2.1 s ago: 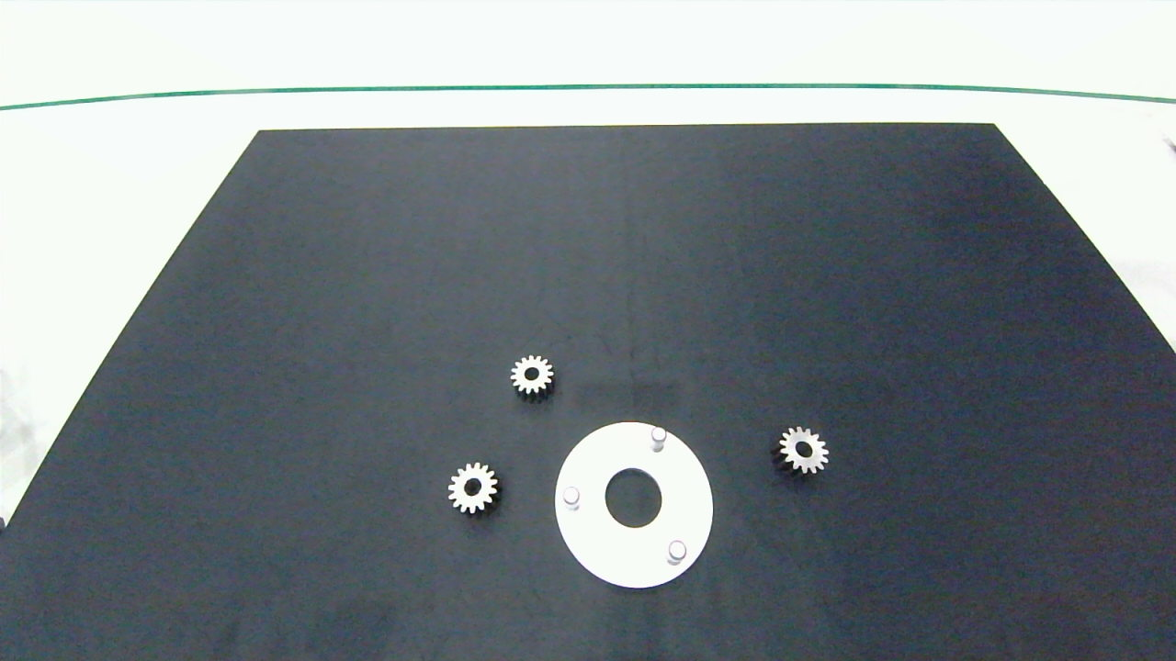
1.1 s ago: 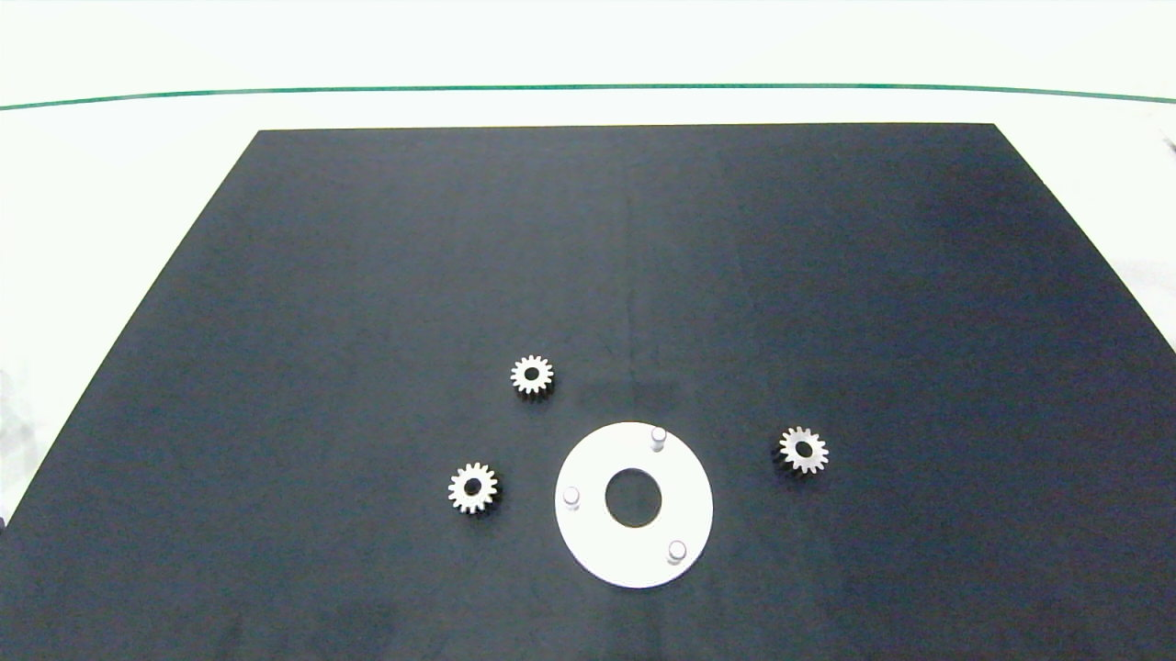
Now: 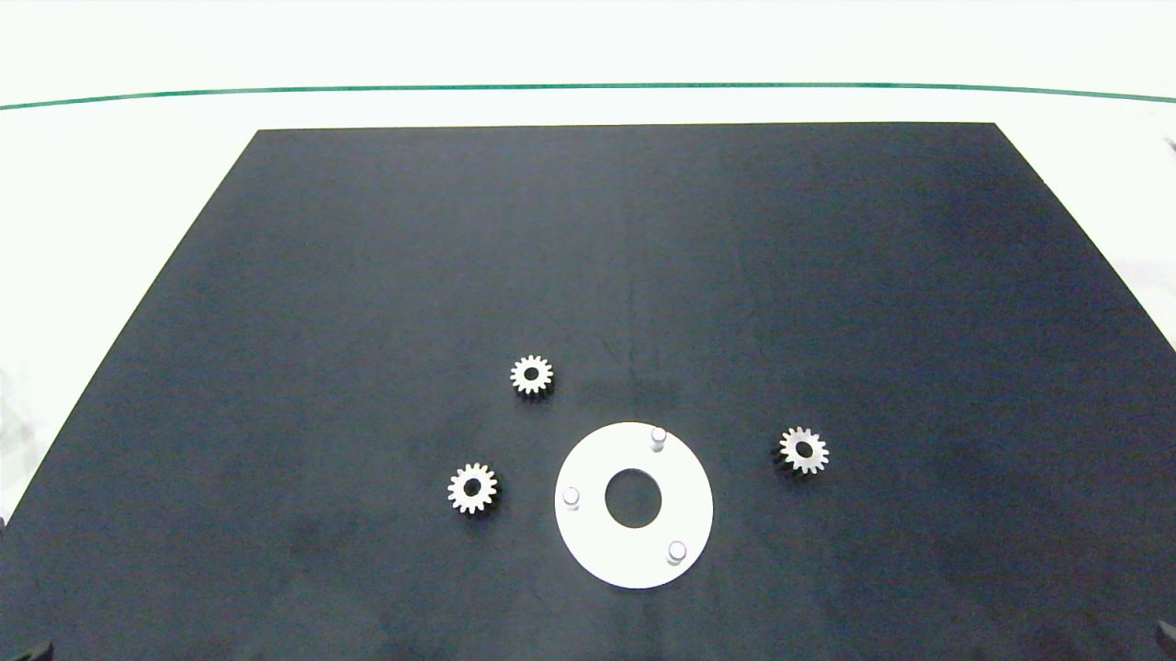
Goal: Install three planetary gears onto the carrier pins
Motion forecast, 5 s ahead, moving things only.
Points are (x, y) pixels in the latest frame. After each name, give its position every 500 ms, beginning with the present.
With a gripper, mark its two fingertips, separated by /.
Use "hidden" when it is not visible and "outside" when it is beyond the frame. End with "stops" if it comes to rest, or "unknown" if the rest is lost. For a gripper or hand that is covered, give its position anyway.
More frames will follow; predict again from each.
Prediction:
small white gear: (803, 452) (803, 452) (803, 452) (803, 452) (803, 452) (803, 452) (802, 452) (801, 452) (801, 452) (798, 455) (783, 476)
robot's left gripper: outside outside/(123, 502) outside/(150, 484) outside/(143, 488) outside/(126, 499) outside/(130, 484) outside/(131, 473) outside/(128, 464) outside/(125, 467) outside/(113, 476) outside/(95, 501)
robot's right gripper: outside (982, 475)/(1070, 408) (859, 474)/(922, 397) (808, 469)/(868, 397) (777, 465)/(835, 396) (756, 469)/(805, 407) (770, 470)/(811, 418) (785, 469)/(817, 427) (788, 464)/(812, 433) (789, 462)/(803, 442) (771, 483)/(779, 456)

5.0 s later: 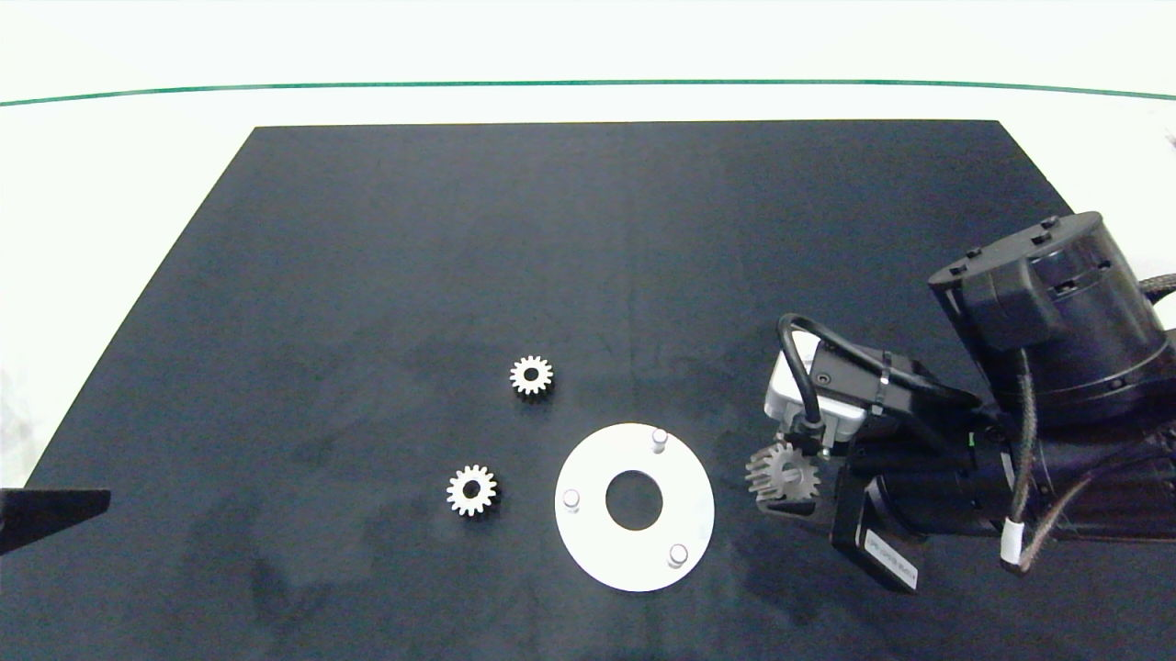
small white gear: (783, 476) (756, 499) (729, 522) (697, 539) (680, 548) stops
robot's left gripper: outside/(95, 501) outside/(8, 545) outside outside outside outside outside outside outside outside outside
robot's right gripper: (771, 483)/(779, 456) (722, 525)/(729, 493) (711, 526)/(715, 494) (687, 536)/(690, 504) (672, 548)/(674, 517) (666, 554)/(668, 523) (671, 556)/(673, 525) (677, 559)/(679, 528) (678, 557)/(680, 526) (670, 614)/(679, 477) (697, 581)/(719, 447)

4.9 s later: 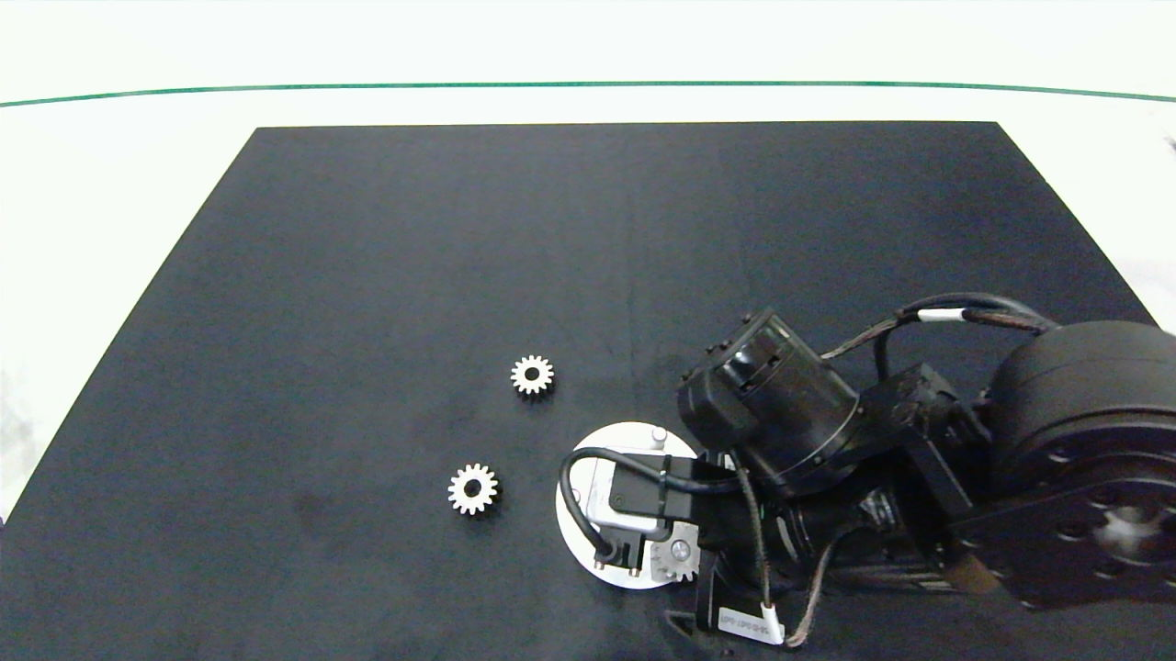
robot's left gripper: outside outside/(41, 588) (3, 536)/(123, 642) (273, 462)/(353, 562) (401, 452)/(468, 548) (435, 455)/(493, 550) (445, 441)/(497, 535) (453, 447)/(496, 526) (452, 463)/(487, 527) (467, 468)/(494, 516) (468, 477)/(487, 512)
robot's right gripper: (673, 607)/(689, 470) (847, 531)/(885, 404) (996, 563)/(1041, 425) (1041, 538)/(1090, 395) (1066, 523)/(1117, 377) (1086, 519)/(1136, 370) (1092, 508)/(1143, 360) stops

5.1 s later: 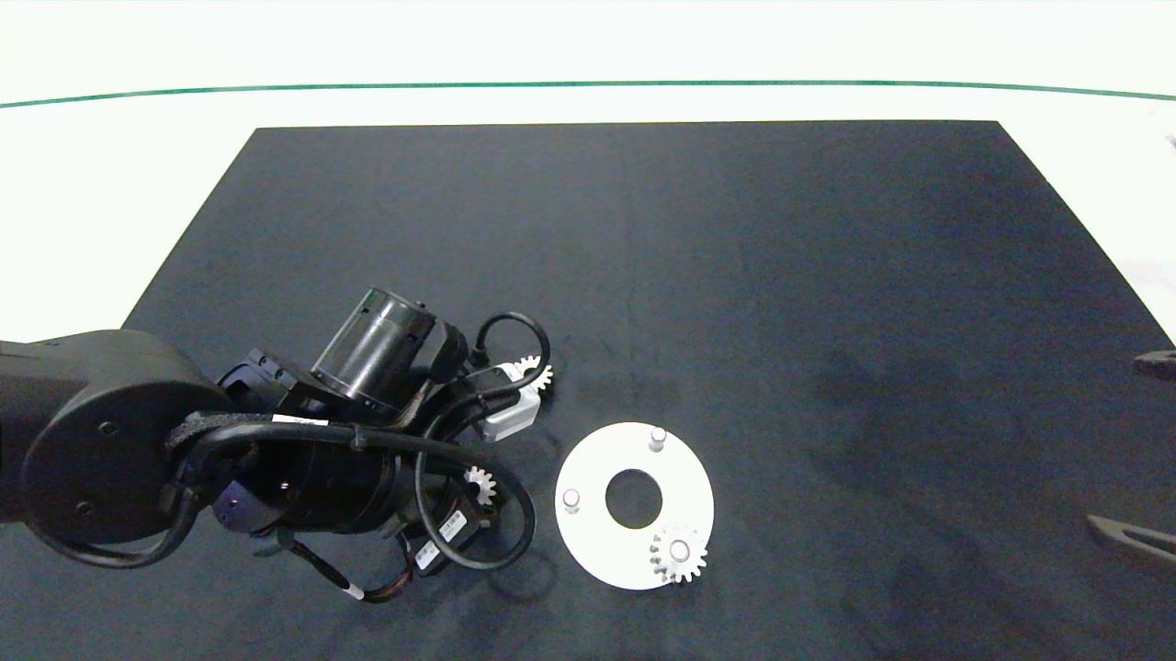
small white gear: (472, 488) (472, 488) (471, 488) (464, 479) (486, 474) (532, 481) (551, 488) (562, 495) stops
robot's left gripper: (467, 480)/(486, 512) (466, 485)/(481, 512) (472, 487)/(480, 500) (469, 482)/(469, 482) (488, 476)/(488, 476) (539, 481)/(539, 481) (553, 493)/(553, 493) (579, 490)/(579, 490) (572, 502)/(572, 502) (571, 498)/(571, 498) (572, 488)/(572, 488)
robot's right gripper: (1100, 508)/(1150, 358) (1104, 509)/(1154, 358) (1110, 511)/(1160, 358) (1112, 511)/(1162, 357) (1116, 510)/(1166, 355) (1129, 500)/outside (1137, 499)/outside (1150, 498)/outside (1164, 499)/outside (1174, 500)/outside outside

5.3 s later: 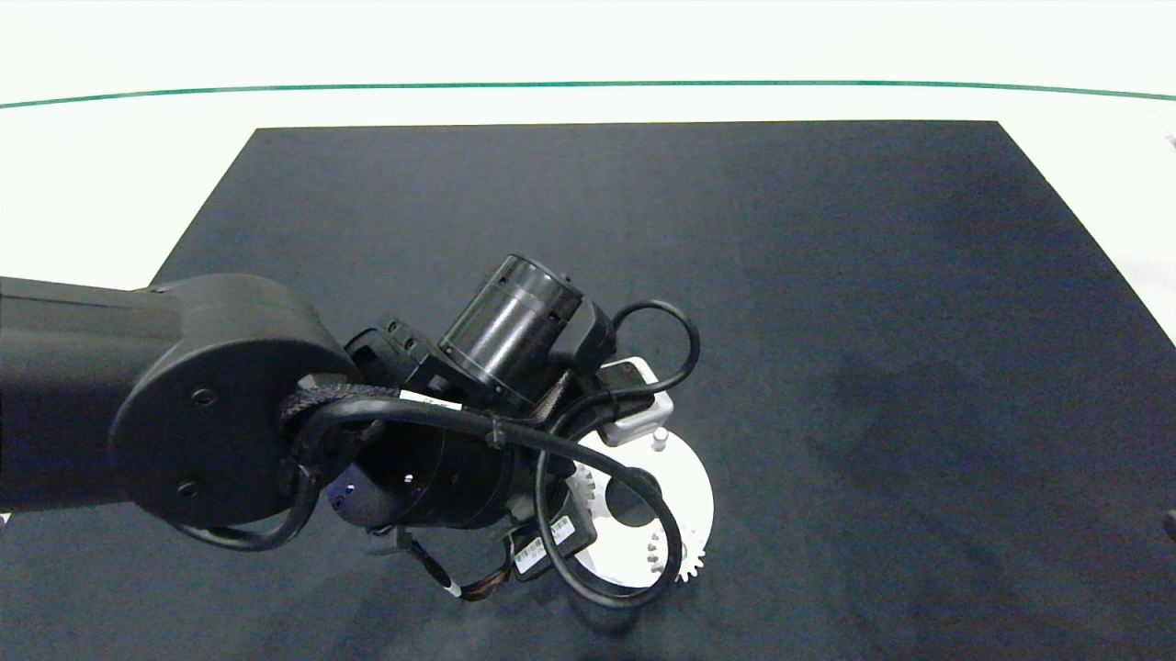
robot's left gripper: (571, 487)/(571, 487) (551, 442)/(600, 555) (553, 442)/(602, 556) (519, 327)/(589, 408) (467, 317)/(542, 372) (485, 332)/(560, 386) (498, 344)/(565, 393) (510, 348)/(566, 388) (514, 364)/(557, 397) (520, 365)/(553, 389) (526, 369)/(548, 386)

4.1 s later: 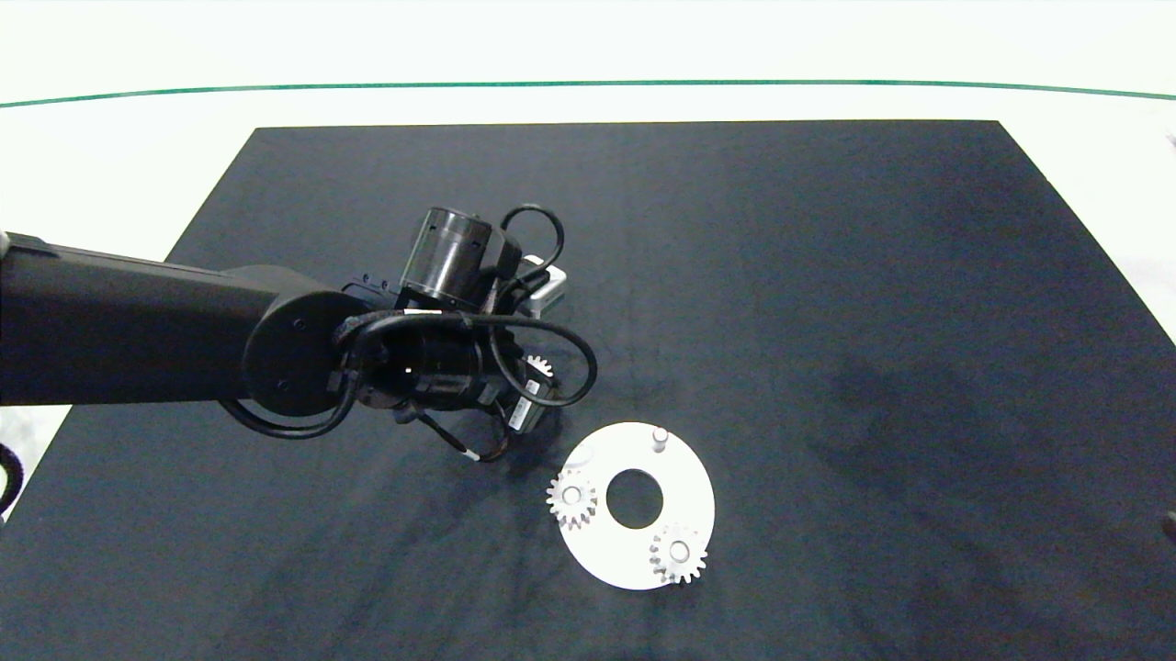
small white gear: (531, 376) (534, 377) (537, 378) (544, 379) (597, 391) (640, 403) (675, 422) (675, 430) (669, 436) (670, 428) (658, 421)
robot's left gripper: (514, 366)/(555, 397) (522, 365)/(552, 388) (526, 371)/(546, 385) (540, 378)/(552, 389) (593, 390)/(606, 403) (637, 403)/(651, 418) (681, 412)/(695, 427) (672, 420)/(684, 436) (665, 427)/(676, 443) (665, 417)/(676, 432) (653, 408)/(664, 423)

